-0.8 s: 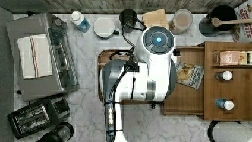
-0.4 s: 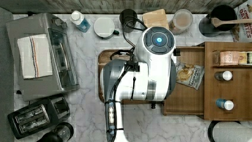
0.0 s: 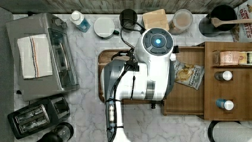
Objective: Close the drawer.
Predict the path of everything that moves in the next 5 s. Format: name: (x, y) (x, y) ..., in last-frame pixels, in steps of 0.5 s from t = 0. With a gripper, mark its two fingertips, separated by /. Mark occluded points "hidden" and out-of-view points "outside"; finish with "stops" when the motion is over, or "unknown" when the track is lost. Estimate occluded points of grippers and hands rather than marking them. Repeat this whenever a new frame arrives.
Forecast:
wooden drawer with black handle: (186, 80) (186, 80) (186, 80) (186, 80) (186, 80) (188, 80) (191, 80) (201, 80) (213, 80) (221, 80) (222, 80)
gripper: (142, 64)/(139, 62) (142, 63)/(138, 62) (135, 67)/(132, 67) (132, 74)/(129, 74) (136, 76)/(133, 77) (146, 77)/(143, 77) (156, 79)/(152, 80) (168, 73)/(164, 74) (181, 74)/(178, 74) (191, 74)/(188, 74) (191, 74)/(188, 74)

